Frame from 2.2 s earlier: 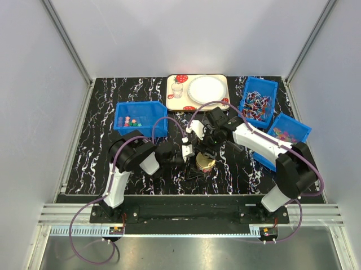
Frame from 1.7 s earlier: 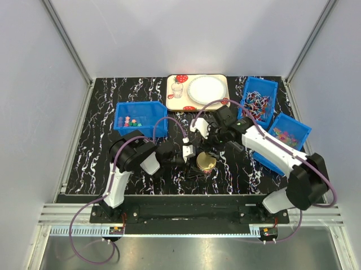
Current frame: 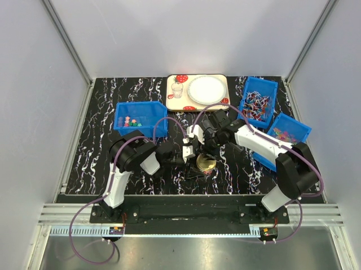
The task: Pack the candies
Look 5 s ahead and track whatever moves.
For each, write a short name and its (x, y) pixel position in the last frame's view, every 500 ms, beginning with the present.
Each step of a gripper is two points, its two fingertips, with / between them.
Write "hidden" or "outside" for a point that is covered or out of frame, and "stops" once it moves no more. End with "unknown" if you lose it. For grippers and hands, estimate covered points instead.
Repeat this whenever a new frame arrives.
robot's right gripper: (202, 161)/(202, 153) (201, 159)/(202, 152) (205, 161)/(206, 150) (199, 159)/(201, 147) (202, 160)/(203, 153) (206, 160)/(207, 155) (213, 165)/(214, 160) (208, 157)/(210, 150) (204, 166)/(206, 154) (202, 164)/(203, 151) (203, 164)/(203, 155)

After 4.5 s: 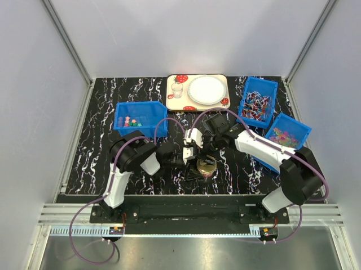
robot's right gripper: (202, 164)/(203, 151) (203, 164)/(203, 155) (208, 164)/(209, 156) (216, 170)/(217, 162) (210, 163)/(212, 151) (204, 163)/(206, 150) (202, 163)/(203, 152) (208, 166)/(209, 156) (213, 169)/(214, 157) (205, 164)/(204, 151) (203, 164)/(202, 152)

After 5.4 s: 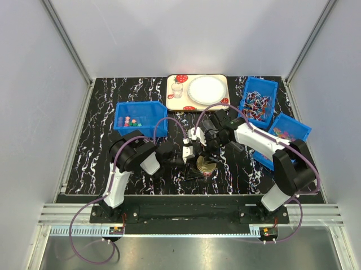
robot's right gripper: (203, 165)/(202, 154) (207, 165)/(206, 155) (215, 170)/(215, 160) (213, 154)/(219, 137) (213, 142)/(223, 125) (201, 149)/(207, 139) (199, 156)/(202, 148) (200, 158)/(203, 153) (202, 156)/(203, 154) (207, 156)/(208, 155) (214, 161)/(214, 160)

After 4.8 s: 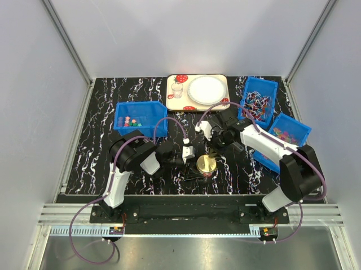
robot's right gripper: (210, 158)/(211, 157) (214, 162)/(215, 159) (206, 152)/(207, 149) (200, 155)/(201, 152) (200, 156)/(201, 153) (203, 157)/(204, 154) (209, 158)/(210, 156) (217, 168)/(218, 166) (208, 155)/(210, 150) (200, 157)/(203, 151) (199, 158)/(201, 153)

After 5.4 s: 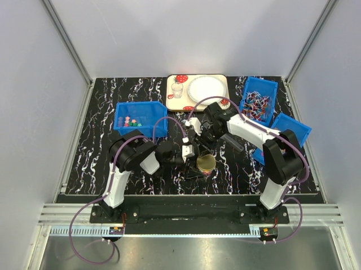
robot's right gripper: (201, 157)/(202, 154) (208, 158)/(209, 155) (214, 164)/(216, 160) (209, 154)/(211, 150) (200, 155)/(202, 150) (199, 157)/(201, 153) (203, 157)/(205, 154) (211, 160)/(213, 157) (214, 165)/(217, 158) (213, 170)/(212, 152) (208, 172)/(204, 153)

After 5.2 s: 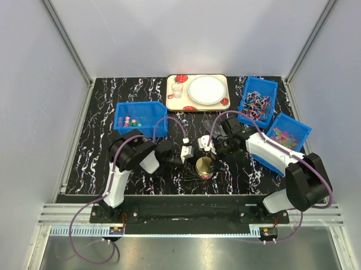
glass jar of candies: (205, 169) (205, 169) (205, 169) (205, 167) (204, 163) (204, 159) (204, 158) (204, 164) (204, 173) stops
gold jar lid: (205, 165) (205, 165) (205, 165) (205, 164) (205, 159) (204, 155) (204, 155) (204, 161) (204, 169) stops
robot's left gripper: (204, 165)/(204, 178) (204, 164)/(204, 177) (204, 163)/(204, 176) (204, 162)/(204, 175) (203, 157)/(205, 171) (201, 154)/(204, 167) (201, 154)/(204, 167) (202, 159)/(204, 172) (205, 170)/(202, 183) stops
robot's right gripper: (208, 172)/(203, 154) (208, 173)/(203, 156) (208, 173)/(204, 156) (208, 172)/(205, 156) (206, 167)/(206, 152) (202, 162)/(208, 149) (199, 160)/(205, 145) (204, 163)/(205, 145) (209, 173)/(203, 155) (209, 181)/(202, 163) (209, 181)/(202, 163)

